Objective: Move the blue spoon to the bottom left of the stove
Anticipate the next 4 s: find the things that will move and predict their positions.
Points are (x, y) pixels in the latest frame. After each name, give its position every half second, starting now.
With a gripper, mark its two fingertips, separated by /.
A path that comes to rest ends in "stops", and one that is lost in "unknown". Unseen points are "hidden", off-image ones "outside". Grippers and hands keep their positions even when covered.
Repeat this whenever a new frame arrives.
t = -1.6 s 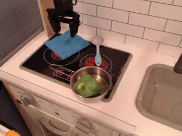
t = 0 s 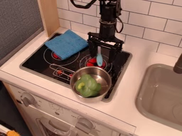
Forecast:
spoon with blue handle: (98, 51) (100, 51) (101, 51) (105, 51) (96, 45) (64, 31) (42, 39) (34, 50) (34, 56)
black robot gripper: (93, 57)/(110, 62) (94, 60)/(110, 65) (96, 64)/(110, 67) (98, 64)/(109, 68) (85, 58)/(93, 61) (50, 44)/(57, 48) (25, 54)/(33, 57) (16, 65)/(23, 69) (15, 71)/(25, 76)

